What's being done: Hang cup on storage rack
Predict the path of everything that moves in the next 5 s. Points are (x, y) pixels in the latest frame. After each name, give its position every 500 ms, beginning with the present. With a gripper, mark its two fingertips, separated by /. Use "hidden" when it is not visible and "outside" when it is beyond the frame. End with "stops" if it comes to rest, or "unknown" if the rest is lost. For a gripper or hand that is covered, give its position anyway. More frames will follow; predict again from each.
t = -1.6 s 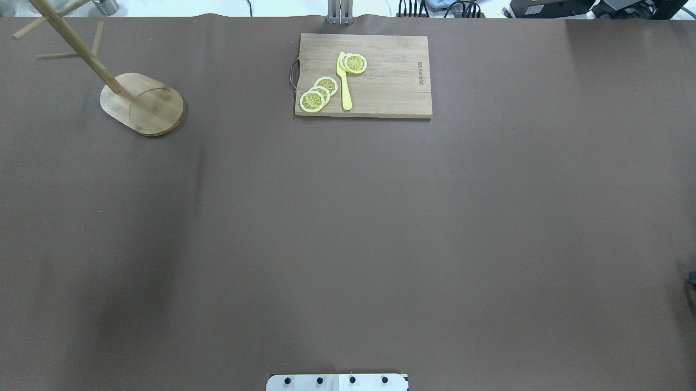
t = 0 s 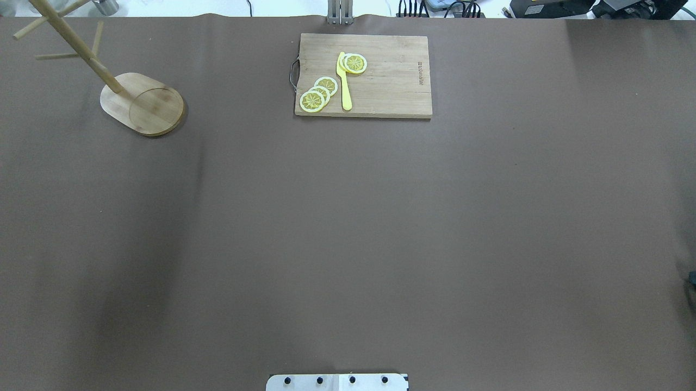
dark teal cup: (694, 280) (694, 280) (694, 280) (694, 281) (694, 280) (691, 234) (681, 152) (609, 85) (507, 87) (413, 138) (361, 170)
robot's right gripper: outside outside outside outside outside outside outside (638, 75)/(640, 76) (517, 92)/(520, 92) (419, 144)/(421, 144) (378, 168)/(380, 168)

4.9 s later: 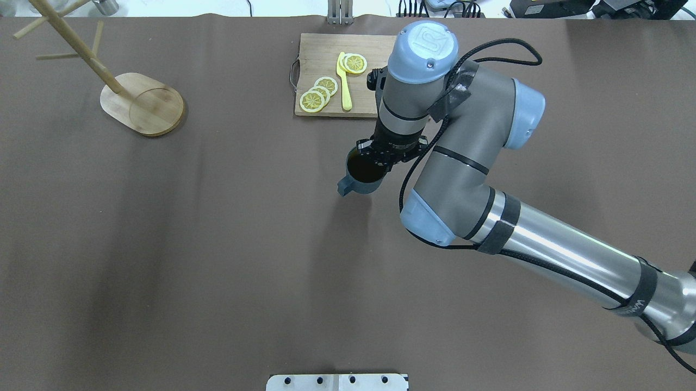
dark teal cup: (364, 169) (342, 175) (336, 180) stops
robot's left gripper: outside outside outside outside outside outside (20, 84)/(44, 111) (153, 107)/(168, 136) (227, 134)/(244, 163) (265, 152)/(283, 181) (290, 172)/(308, 200)
robot's right gripper: (383, 167)/(385, 167) (361, 171)/(362, 171) (354, 177)/(356, 177) (339, 175)/(358, 175) (332, 147)/(375, 149) (385, 93)/(428, 99) (447, 82)/(487, 87) (473, 83)/(513, 86) (518, 83)/(558, 87) (568, 85)/(608, 89) (606, 98)/(648, 101)

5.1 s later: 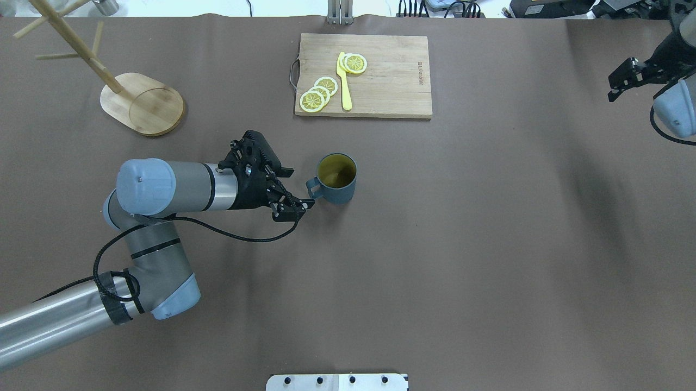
dark teal cup: (335, 179) (335, 179) (335, 179) (338, 179) (339, 166) (334, 129) (309, 82) (252, 55) (197, 44) (151, 35) (124, 20)
robot's left gripper: (293, 173)/(312, 202) (304, 174)/(324, 203) (306, 179)/(323, 202) (319, 183)/(330, 196) (325, 182)/(331, 187) (322, 145)/(328, 148) (292, 96)/(298, 94) (237, 66)/(240, 59) (180, 63)/(176, 54) (137, 56)/(129, 47) (104, 38)/(93, 28)
robot's right gripper: (612, 100)/(654, 103) (652, 107)/(695, 108) (677, 114)/outside (681, 115)/outside (684, 112)/outside outside outside outside outside stops

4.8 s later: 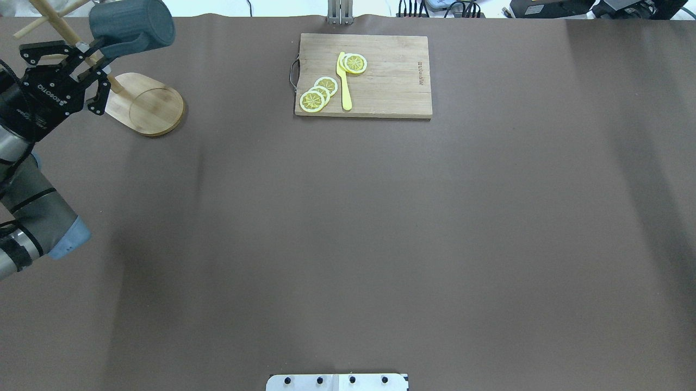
dark teal cup: (132, 25) (112, 13) (107, 6) (111, 3) (109, 0) (101, 0) (97, 2) (92, 6) (89, 10) stops
robot's left gripper: (117, 48)/(106, 38) (96, 28)/(85, 19) (99, 24)/(88, 16) (103, 20)/(93, 12) (102, 11)/(92, 3) (94, 11)/(85, 3) (90, 14)/(80, 6) (85, 21)/(75, 13) (81, 26)/(71, 18) stops

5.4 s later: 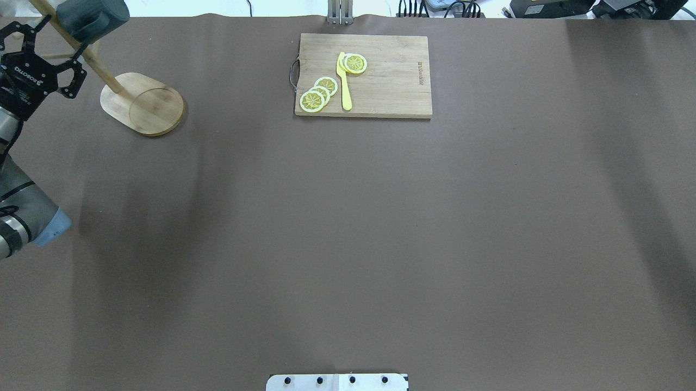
robot's left gripper: (83, 39)/(54, 17) (76, 55)/(25, 19) (42, 62)/outside (8, 51)/outside outside outside outside outside outside outside outside

